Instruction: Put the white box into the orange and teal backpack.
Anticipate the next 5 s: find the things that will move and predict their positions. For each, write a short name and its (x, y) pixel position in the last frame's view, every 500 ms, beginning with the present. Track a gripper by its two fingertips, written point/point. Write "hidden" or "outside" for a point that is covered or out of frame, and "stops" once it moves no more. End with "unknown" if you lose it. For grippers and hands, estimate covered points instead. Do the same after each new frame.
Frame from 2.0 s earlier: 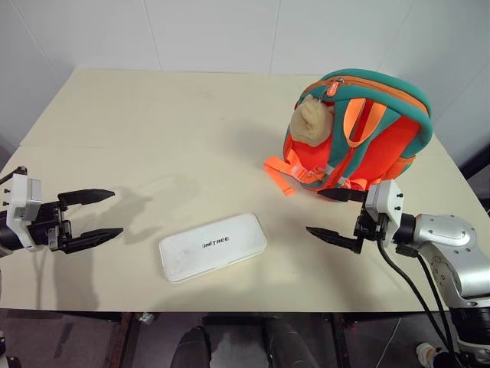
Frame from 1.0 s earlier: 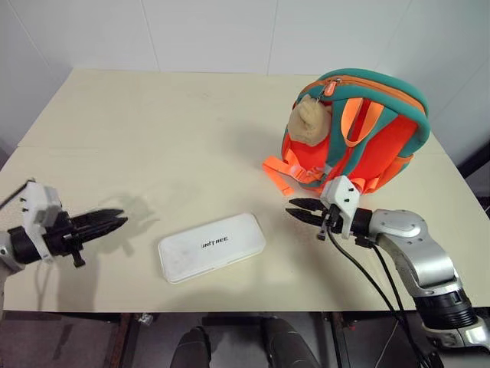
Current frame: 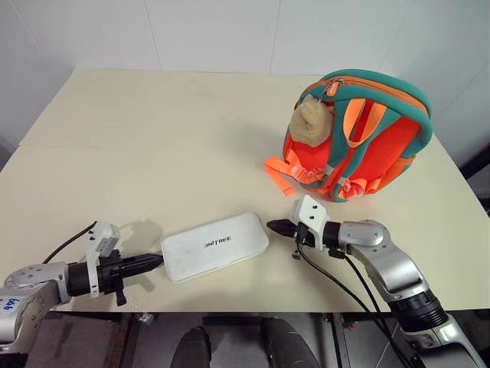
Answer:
white box: (215, 247) (221, 245) (226, 241) (227, 240) (227, 240) (227, 240) (227, 240) (233, 239) (231, 240) (231, 238) (233, 235)
left gripper: (164, 257)/(165, 260) (170, 246)/(170, 249) (177, 232)/(177, 235) (173, 239)/(174, 241) (149, 213)/(158, 222) (153, 200)/(165, 210) (168, 225)/(172, 219) (185, 232)/(188, 222) (183, 239)/(189, 229) (188, 237)/(196, 230) (192, 234)/(201, 229)
right gripper: (266, 223)/(266, 225) (271, 234)/(271, 236) (276, 242)/(276, 245) (284, 235)/(283, 238) (311, 218)/(305, 239) (301, 208)/(289, 238) (293, 210)/(282, 241) stops

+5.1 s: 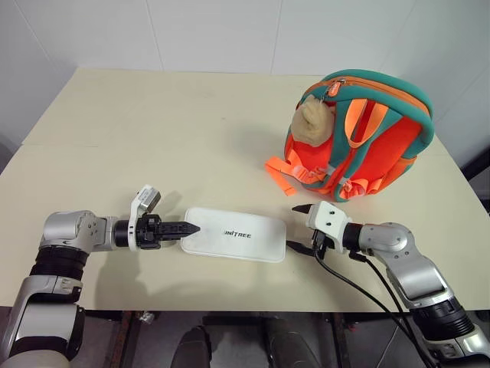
white box: (234, 235) (230, 204) (225, 187) (216, 189) (207, 186) (190, 175) (172, 162) (158, 148) (166, 154) (194, 170) (254, 176)
orange and teal backpack: (356, 135) (356, 135) (356, 135) (356, 135) (357, 134) (349, 140) (329, 163) (299, 195) (304, 193) (308, 190) (307, 187)
beige plush zipper charm: (312, 122) (312, 122) (312, 122) (312, 122) (311, 121) (297, 125) (270, 152) (248, 204) (259, 208) (266, 209) (263, 204)
left gripper: (192, 234)/(201, 228) (186, 213)/(194, 206) (180, 209)/(186, 198) (175, 213)/(180, 201) (167, 212)/(172, 199) (152, 201)/(156, 188) (133, 188)/(137, 175) (114, 176)/(119, 163) (110, 166)/(118, 168) (129, 162)/(140, 179) (202, 161)/(204, 180)
right gripper: (291, 209)/(284, 241) (316, 188)/(295, 215) (369, 161)/(338, 178) (362, 144)/(327, 156) (342, 146)/(318, 152) (310, 149)/(302, 152) (285, 174)/(281, 181) (281, 238)/(278, 248) (292, 236)/(289, 243) (299, 232)/(296, 236) (294, 229)/(291, 233)

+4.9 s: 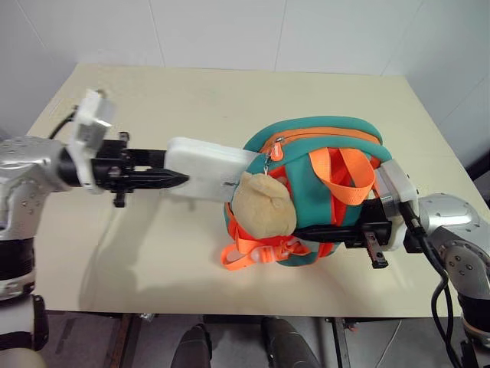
white box: (242, 175) (300, 182) hidden hidden hidden hidden hidden hidden hidden hidden hidden
beige plush zipper charm: (263, 205) (262, 199) (264, 196) (260, 191) (257, 193) (256, 191) (256, 191) (256, 192) (258, 194) (260, 194) (263, 188)
left gripper: (188, 159)/(190, 178) (260, 172)/(260, 187) (271, 170)/(269, 192) (246, 157)/(254, 187) (211, 145)/(223, 174) (217, 155)/(226, 171) (234, 163)/(236, 167) (233, 157)/(235, 160) (215, 158)/(214, 183) (239, 178)/(247, 212) (263, 175)/(273, 205)
right gripper: (294, 230)/(291, 234) (292, 225)/(289, 228) (293, 222)/(290, 226) (289, 222)/(286, 225) (287, 219)/(284, 222) (286, 217)/(283, 220) (286, 216)/(283, 219) (286, 217)/(283, 220) (287, 218)/(284, 221) (290, 217)/(287, 220) (289, 215)/(286, 218)

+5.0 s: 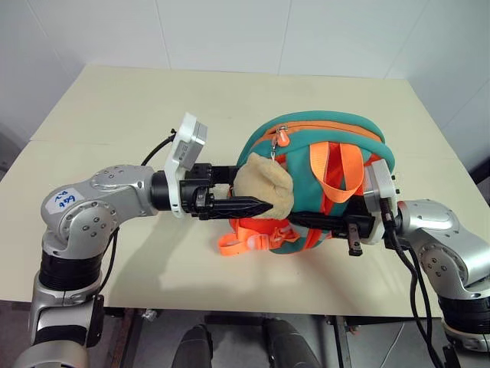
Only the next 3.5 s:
orange and teal backpack: (309, 180) (309, 180) (306, 182) (303, 184) (301, 186) (305, 189) stops
beige plush zipper charm: (263, 188) (236, 176) (218, 188) (207, 206) (196, 224) (192, 189) (208, 217) (211, 217)
left gripper: (263, 175)/(273, 205) (234, 165)/(243, 190) (218, 176)/(223, 201) (208, 194)/(210, 218) (199, 212)/(197, 235) (193, 176)/(198, 202) (172, 166)/(180, 200) (148, 153)/(158, 192)
right gripper: (289, 215)/(286, 218) (289, 207)/(286, 214) (291, 209)/(289, 217) (292, 211)/(290, 218) (293, 213)/(291, 220) (301, 220)/(299, 227) (348, 208)/(329, 240) (381, 197)/(371, 236)

